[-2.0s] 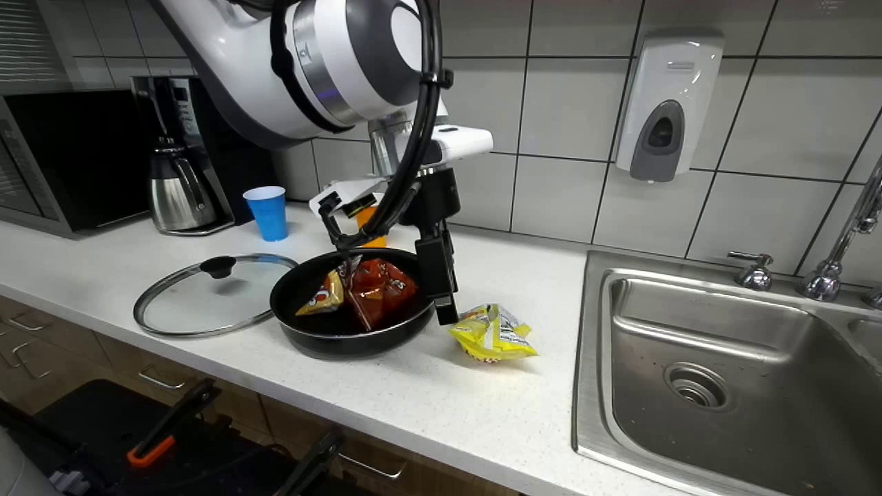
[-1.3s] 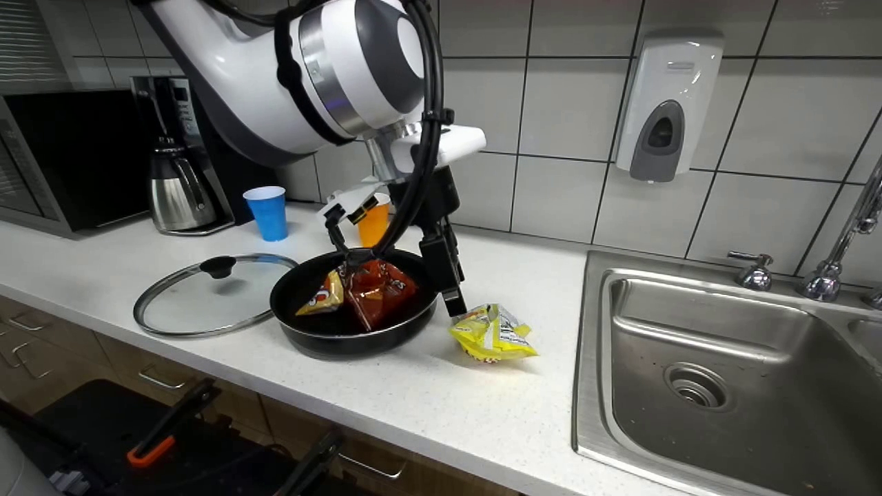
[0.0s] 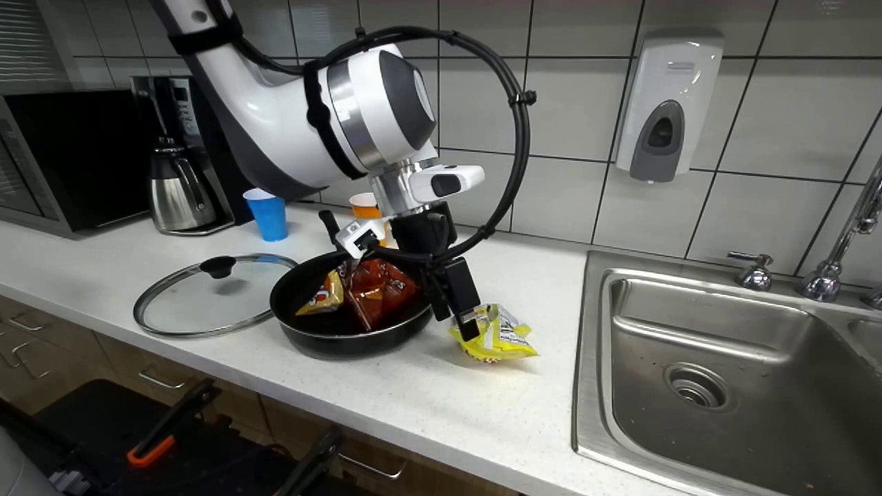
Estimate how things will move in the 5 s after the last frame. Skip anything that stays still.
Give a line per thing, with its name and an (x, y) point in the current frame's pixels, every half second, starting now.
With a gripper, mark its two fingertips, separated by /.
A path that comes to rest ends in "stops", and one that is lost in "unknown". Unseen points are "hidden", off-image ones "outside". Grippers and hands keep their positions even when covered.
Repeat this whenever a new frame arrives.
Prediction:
gripper: (471, 337)/(444, 320) (487, 329)/(451, 322) (489, 334)/(448, 333) (493, 329)/(450, 332) (499, 327)/(455, 331) (498, 328)/(454, 331) (493, 336)/(449, 338) (498, 337)/(455, 338) (488, 344)/(470, 345) (478, 347)/(478, 347) (483, 315)/(483, 315)

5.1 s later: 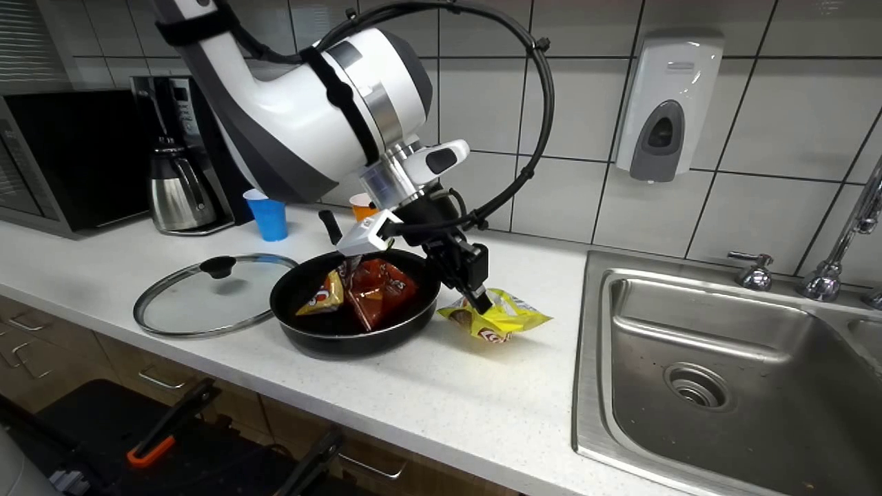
yellow chip bag: (495, 316) (498, 277) (475, 255) (433, 250) (418, 263) (403, 276) (391, 287) stops
gripper: (484, 309)/(484, 309) (490, 268)/(490, 268) (468, 244)/(468, 244) (422, 238)/(422, 238) (366, 258)/(366, 258) (355, 276)/(355, 276) (373, 287)/(371, 283) (393, 271)/(383, 256) (401, 255)/(385, 240) (395, 266)/(377, 252) (405, 284)/(383, 271)

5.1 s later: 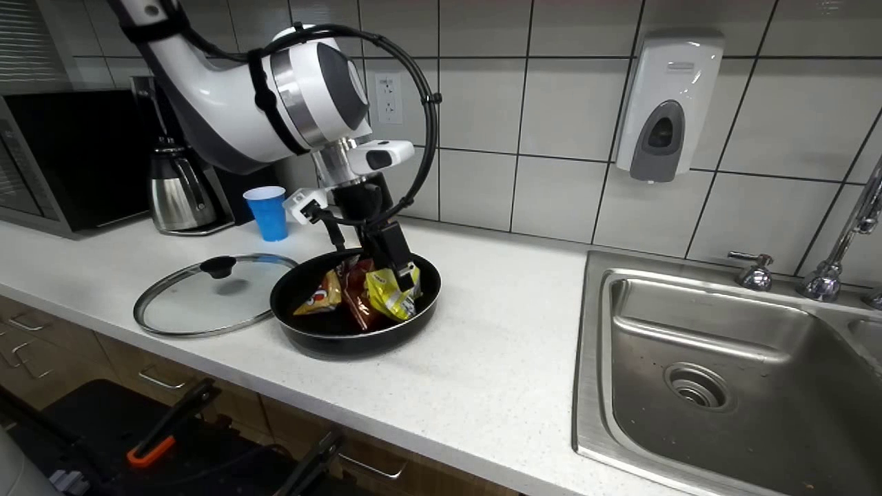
gripper: (406, 288)/(385, 275) (413, 275)/(391, 264) (404, 249)/(381, 240) (364, 228)/(342, 216) (310, 230)/(286, 214) (274, 231)/(245, 212) (273, 239)/(235, 223) (273, 238)/(236, 222) (262, 237)/(222, 224) (257, 246)/(215, 234) (241, 254)/(196, 244)

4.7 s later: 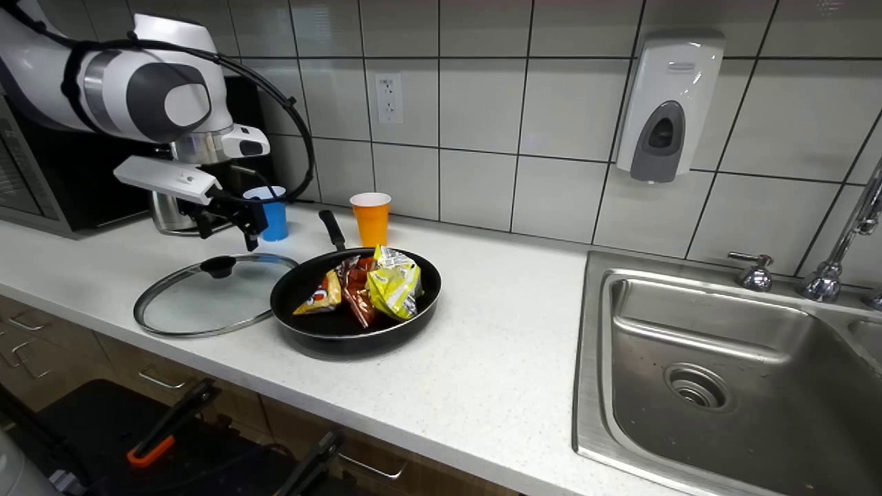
glass lid with black knob: (218, 293) (218, 293) (218, 293) (218, 293) (218, 293) (218, 286) (219, 278) (218, 267) (223, 259) (230, 253) (237, 247)
gripper: (251, 248)/(209, 238) (238, 261)/(193, 252) (240, 268)/(193, 262) (239, 266)/(200, 263) (236, 267)/(204, 264) (235, 266)/(203, 263) (236, 252)/(204, 249) (234, 240)/(203, 237) (232, 228)/(200, 225) (234, 226)/(202, 222) (252, 219)/(221, 215)

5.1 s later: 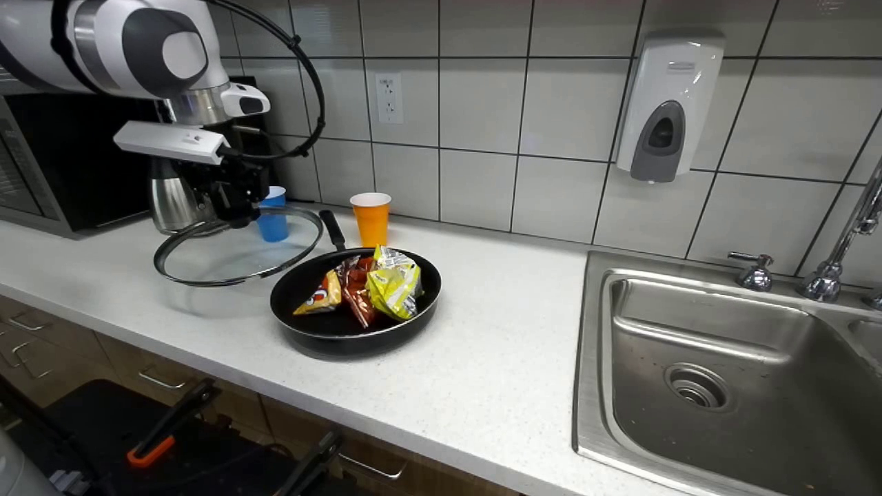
glass lid with black knob: (238, 247) (270, 245) (301, 242) (325, 246) (332, 262) (339, 278) (344, 288) (347, 285) stops
gripper: (255, 217)/(224, 213) (281, 213)/(251, 207) (311, 211)/(281, 203) (347, 213)/(320, 202) (361, 223)/(335, 209) (359, 249)/(334, 234) (361, 260)/(337, 244) (363, 258)/(339, 243) (367, 254)/(343, 239) (361, 255)/(337, 240) (367, 259)/(342, 245)

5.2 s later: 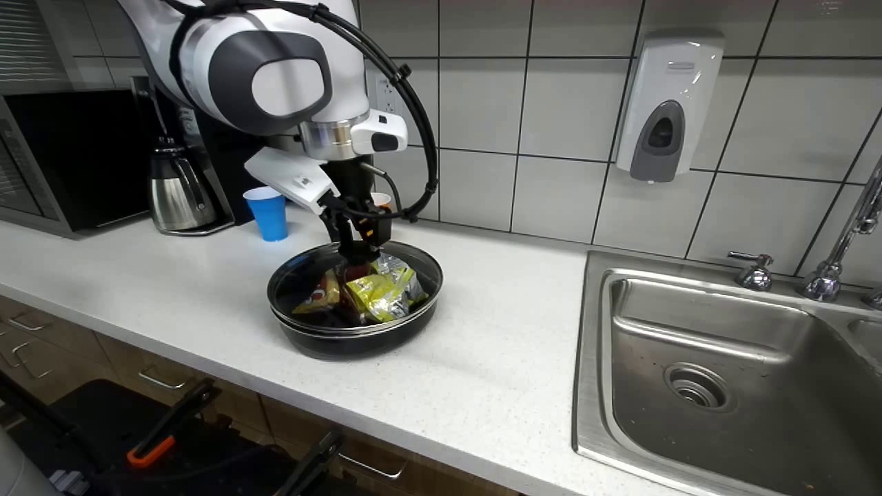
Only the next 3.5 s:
gripper: (373, 258)/(348, 245) (371, 259)/(346, 245) (368, 262)/(335, 245) (376, 257)/(338, 239) (383, 252)/(344, 237) (370, 227)/(330, 214) (313, 223)/(268, 203) (305, 242)/(257, 219)

